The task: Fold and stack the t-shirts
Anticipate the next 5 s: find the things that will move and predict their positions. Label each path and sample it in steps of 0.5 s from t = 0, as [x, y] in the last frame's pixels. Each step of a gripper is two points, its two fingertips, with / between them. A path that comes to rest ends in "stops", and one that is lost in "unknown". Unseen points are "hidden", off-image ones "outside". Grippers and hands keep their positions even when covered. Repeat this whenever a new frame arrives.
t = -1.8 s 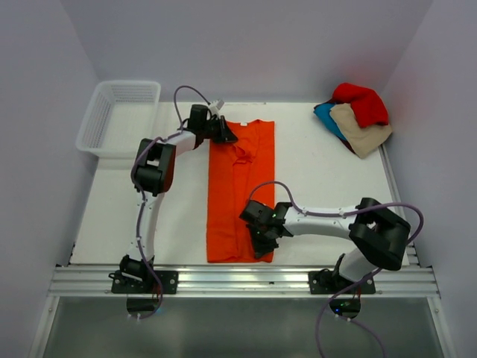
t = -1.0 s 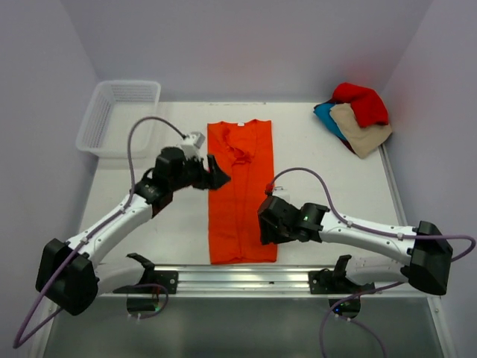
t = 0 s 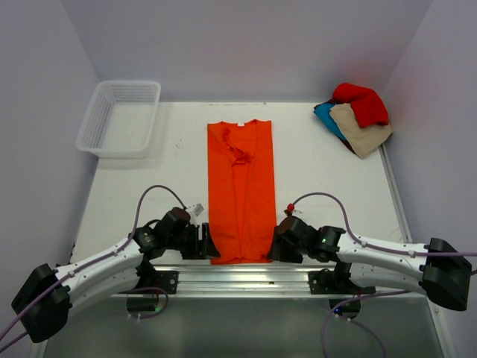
orange t-shirt: [241, 192] [241, 192] [241, 192] [241, 192] [241, 192] [242, 193] [241, 182] [241, 173] [240, 167] [240, 164] [240, 162]
robot's left gripper: [206, 257]/[219, 255] [211, 258]/[223, 255] [213, 258]/[225, 255] [214, 258]/[224, 256] [215, 259]/[223, 257] [216, 259]/[216, 259] [218, 230]/[218, 230] [213, 208]/[213, 208] [213, 186]/[213, 186] [192, 135]/[214, 130] [197, 169]/[219, 167]
robot's right gripper: [268, 257]/[279, 259] [269, 256]/[280, 258] [267, 256]/[279, 259] [261, 252]/[280, 257] [267, 255]/[277, 258] [275, 258]/[275, 258] [268, 238]/[268, 238] [274, 209]/[274, 209] [268, 189]/[268, 189] [257, 132]/[280, 137] [273, 160]/[296, 165]

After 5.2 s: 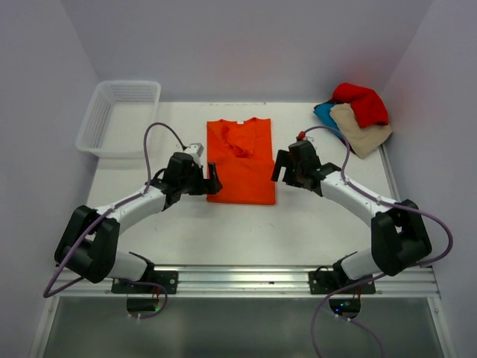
orange t-shirt: [240, 162] [240, 164] [240, 165] [239, 171] [235, 185] [234, 185] [233, 185] [233, 185] [235, 191] [238, 198] [238, 193]
robot's left gripper: [201, 187]/[222, 186] [214, 179]/[223, 179] [215, 186]/[219, 186] [216, 204]/[219, 204] [215, 225]/[223, 225] [202, 235]/[219, 232] [213, 231]/[228, 228] [220, 232]/[221, 232] [215, 242]/[215, 242] [212, 228]/[212, 228] [207, 209]/[207, 209]
robot's right gripper: [273, 175]/[296, 181] [274, 179]/[284, 182] [275, 182]/[284, 185] [276, 186]/[285, 189] [275, 194]/[287, 197] [275, 214]/[287, 218] [272, 221]/[282, 225] [272, 219]/[272, 219] [274, 231]/[274, 231] [277, 232]/[277, 232] [264, 193]/[264, 193]

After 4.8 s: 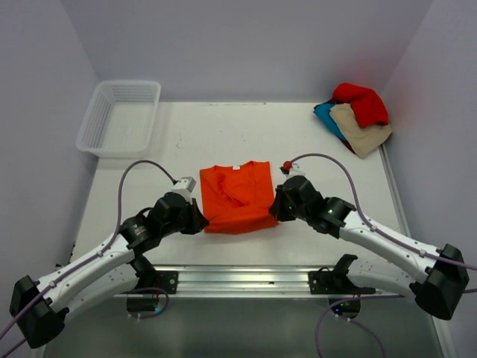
orange t-shirt: [238, 198] [236, 182] [226, 170] [225, 169] [225, 169] [225, 169] [226, 167] [229, 168] [232, 169] [234, 171] [232, 175]
robot's left gripper: [208, 221]/[208, 221] [203, 185]/[203, 185] [176, 147]/[198, 138] [181, 152]/[203, 145] [179, 159]/[201, 151] [177, 165]/[198, 158] [190, 157]/[207, 152] [201, 160]/[205, 159] [200, 148]/[204, 147] [201, 150]/[205, 149] [191, 162]/[201, 159]
robot's right gripper: [271, 210]/[271, 210] [261, 167]/[261, 167] [254, 140]/[277, 143] [245, 136]/[266, 136] [229, 136]/[247, 135] [235, 143]/[245, 143] [239, 146]/[241, 146] [242, 149]/[242, 149] [245, 145]/[245, 145] [247, 145]/[247, 145] [247, 152]/[247, 152]

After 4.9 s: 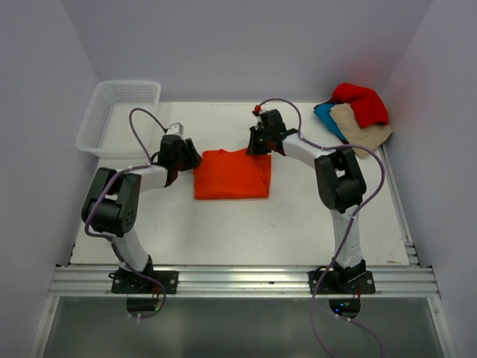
orange t-shirt: [232, 175] [232, 175] [232, 175] [233, 175] [233, 171] [238, 172] [241, 161] [244, 153] [244, 153] [248, 157] [249, 169]
robot's left gripper: [191, 161]/[201, 158] [197, 162]/[197, 162] [198, 162]/[198, 162] [198, 162]/[198, 162] [198, 152]/[198, 152] [208, 153]/[208, 153] [224, 116]/[224, 116] [224, 129]/[240, 127] [212, 135]/[231, 134] [218, 152]/[233, 152] [213, 178]/[231, 178]
robot's right gripper: [247, 152]/[247, 152] [247, 152]/[247, 152] [247, 152]/[248, 152] [249, 152]/[249, 152] [255, 145]/[255, 145] [263, 148]/[263, 148] [270, 147]/[270, 147] [268, 150]/[281, 152] [259, 164]/[279, 168] [256, 167]/[275, 172] [264, 163]/[285, 168]

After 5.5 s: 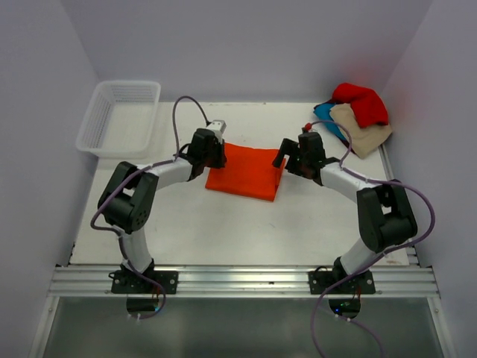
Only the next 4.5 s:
orange t-shirt: [246, 172] [245, 172] [239, 174] [251, 169] [304, 127] [327, 114] [350, 101] stops
robot's left gripper: [227, 159]/[227, 159] [226, 170]/[226, 170] [231, 172]/[231, 172] [231, 176]/[233, 177] [204, 152]/[226, 153] [196, 178]/[217, 179] [198, 187]/[219, 188] [200, 184]/[221, 185] [195, 176]/[218, 177] [193, 182]/[216, 183]
robot's right gripper: [274, 162]/[294, 169] [266, 168]/[283, 177] [240, 170]/[252, 174] [249, 180]/[250, 181] [311, 121]/[312, 122] [346, 85]/[346, 86] [355, 92]/[356, 98] [363, 107]/[367, 127] [303, 137]/[324, 146] [272, 170]/[294, 169]

